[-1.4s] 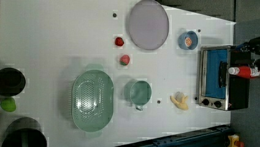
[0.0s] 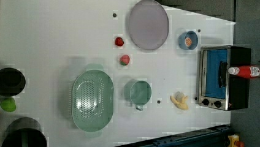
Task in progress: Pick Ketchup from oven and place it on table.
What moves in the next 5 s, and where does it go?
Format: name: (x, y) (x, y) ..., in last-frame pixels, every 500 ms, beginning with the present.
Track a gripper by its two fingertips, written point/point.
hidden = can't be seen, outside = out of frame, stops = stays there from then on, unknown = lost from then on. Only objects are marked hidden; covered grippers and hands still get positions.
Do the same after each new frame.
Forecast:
red ketchup bottle: (246, 72) (246, 72) (245, 72) (245, 73) (246, 73) (249, 73) (255, 66) (240, 63) (225, 60) (206, 65) (184, 75)
black robot gripper: outside outside outside (249, 65)/(249, 82) (247, 65)/(249, 80) (250, 65)/(253, 80) (251, 58)/(259, 72) (235, 54)/(246, 68) (218, 51)/(234, 64) (198, 58)/(215, 70) (177, 69)/(191, 79)

